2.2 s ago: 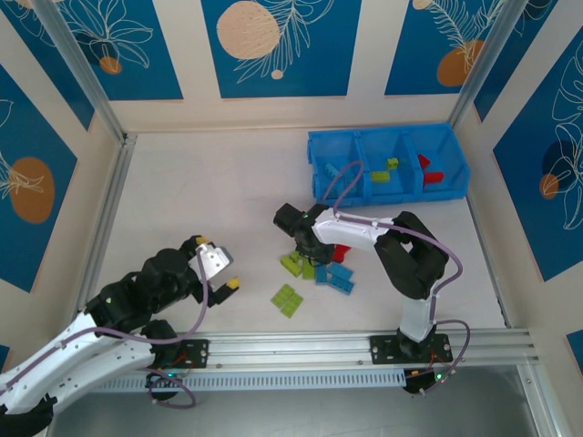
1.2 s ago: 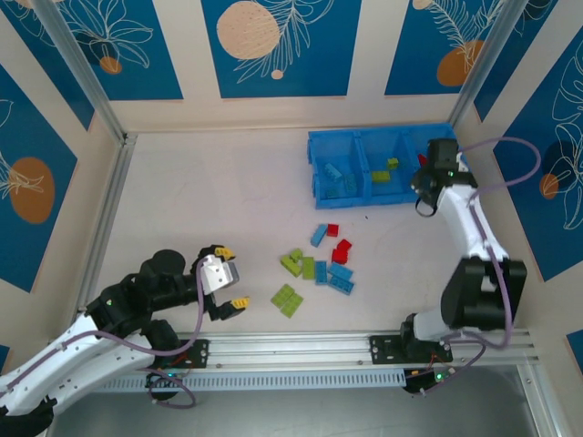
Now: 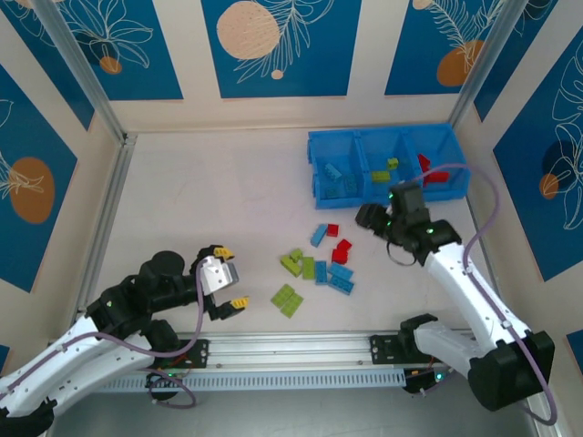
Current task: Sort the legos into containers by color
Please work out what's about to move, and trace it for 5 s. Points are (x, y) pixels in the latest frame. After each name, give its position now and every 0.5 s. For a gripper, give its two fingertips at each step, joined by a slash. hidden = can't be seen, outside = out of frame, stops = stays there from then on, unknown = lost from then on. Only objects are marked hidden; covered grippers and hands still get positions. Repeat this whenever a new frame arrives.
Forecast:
long green lego brick: (291, 305) (291, 305) hidden hidden hidden hidden hidden (393, 190) (393, 190) (393, 190) hidden
robot's right gripper: (363, 215)/(382, 224) (309, 273)/(329, 274) (285, 305)/(311, 306) (291, 305)/(303, 306) (312, 275)/(321, 277) (387, 174)/(394, 178) (380, 162)/(397, 173) (336, 262)/(362, 268) (332, 276)/(360, 285) (331, 276)/(349, 284) (344, 214)/(363, 224)

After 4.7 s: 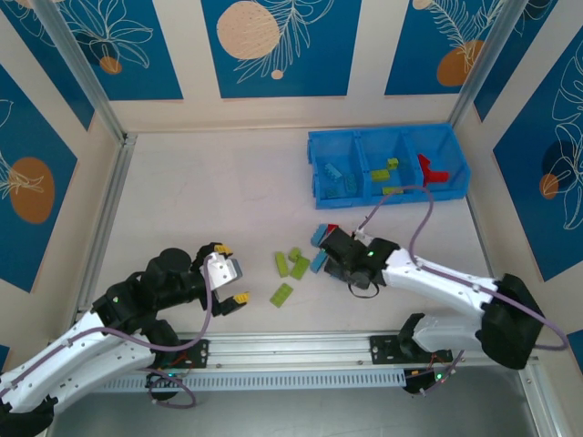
red lego brick: hidden hidden (339, 256) (339, 256) (339, 256) hidden hidden hidden (434, 187) stops
robot's left gripper: (232, 254)/(247, 291) (229, 252)/(246, 289) (228, 251)/(245, 287) (232, 255)/(247, 290) (232, 255)/(248, 290) (232, 255)/(247, 290) (236, 258)/(249, 296) (228, 249)/(246, 286) (221, 243)/(243, 277) (237, 239)/(264, 251) (263, 262)/(284, 258)
robot's right gripper: (336, 265)/(355, 273) (342, 175)/(359, 184) (323, 157)/(346, 169) (325, 211)/(351, 220) (333, 251)/(356, 257) (337, 253)/(349, 257) (379, 211)/(391, 219) (437, 163)/(445, 174) (421, 157)/(435, 176) (331, 230)/(352, 237) (327, 261)/(350, 265)

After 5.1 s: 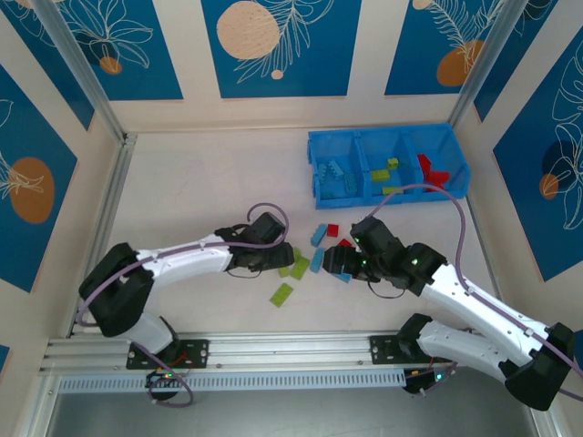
long green lego brick: (281, 264) hidden hidden hidden hidden (377, 186) (377, 186) (377, 186) (377, 186) hidden (377, 186)
robot's left gripper: (268, 262)/(288, 258) (279, 269)/(286, 267) (344, 213)/(350, 214) (379, 171)/(386, 173) (372, 160)/(386, 164) (333, 170)/(349, 175) (241, 215)/(263, 235) (242, 243)/(259, 279) (242, 243)/(258, 279) (240, 241)/(257, 277) (237, 239)/(255, 275)
robot's right gripper: (328, 261)/(352, 265) (333, 260)/(357, 265) (361, 239)/(382, 249) (370, 240)/(392, 252) (371, 246)/(393, 258) (371, 248)/(395, 258) (327, 251)/(354, 255) (308, 257)/(326, 260) (313, 257)/(319, 258) (334, 181)/(340, 183) (327, 152)/(341, 156)

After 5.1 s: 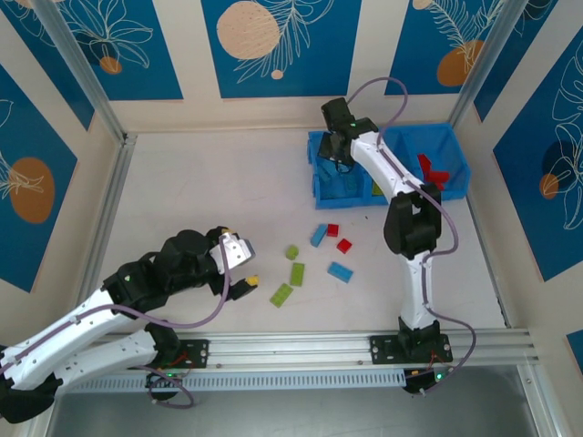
long blue lego brick: (340, 272) (340, 272) (340, 272) (340, 272) hidden hidden hidden (336, 188) stops
robot's right gripper: (326, 152)/(341, 156) (333, 231)/(356, 234) (333, 261)/(366, 266) (331, 267)/(356, 277) (331, 250)/(350, 257) (330, 164)/(349, 171) (325, 176)/(355, 184) (341, 252)/(370, 261) (336, 239)/(357, 247) (346, 250)/(354, 254) (384, 206)/(392, 212)

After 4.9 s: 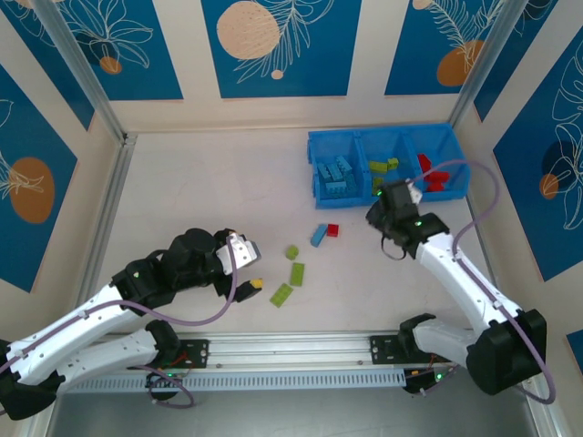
small green lego brick: (291, 252) (291, 252) (291, 252) (291, 252) (291, 252) hidden hidden hidden hidden hidden (393, 179)
robot's left gripper: (243, 242)/(260, 278) (232, 230)/(255, 262) (229, 228)/(254, 259) (231, 230)/(255, 261) (267, 239)/(292, 259) (285, 242)/(302, 255) (290, 250)/(295, 254) (363, 183)/(367, 187) (375, 165)/(383, 171) (352, 175)/(362, 183) (253, 213)/(269, 228)
robot's right gripper: (377, 213)/(385, 218) (436, 153)/(441, 162) (426, 150)/(437, 168) (317, 210)/(348, 210) (326, 258)/(358, 252) (333, 266)/(362, 263) (341, 257)/(366, 258) (360, 241)/(386, 249) (362, 244)/(389, 252) (365, 247)/(391, 256) (332, 244)/(356, 250)

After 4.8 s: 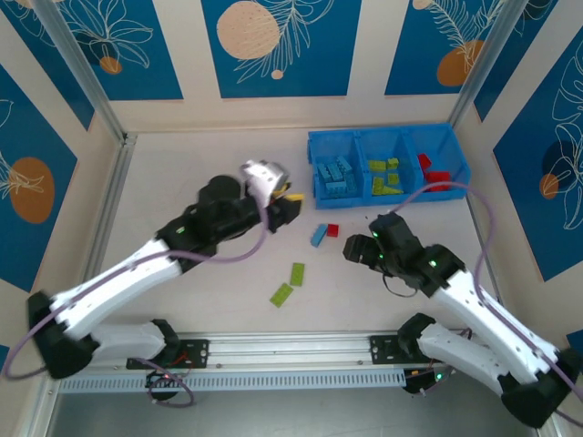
long blue lego brick: (319, 235) (319, 235) (319, 235) hidden hidden hidden hidden (330, 160) stops
robot's left gripper: (291, 185)/(303, 196) (216, 230)/(239, 252) (214, 241)/(238, 266) (211, 240)/(238, 268) (212, 240)/(238, 269) (212, 240)/(237, 269) (220, 243)/(243, 274) (223, 246)/(245, 277) stops
robot's right gripper: (351, 247)/(376, 255) (309, 235)/(329, 240) (312, 237)/(319, 239) (328, 203)/(335, 206) (326, 154)/(339, 158) (329, 196)/(348, 200) (329, 238)/(350, 240) (322, 229)/(340, 232) (328, 229)/(338, 230) (332, 236)/(341, 237) (424, 162)/(431, 169)

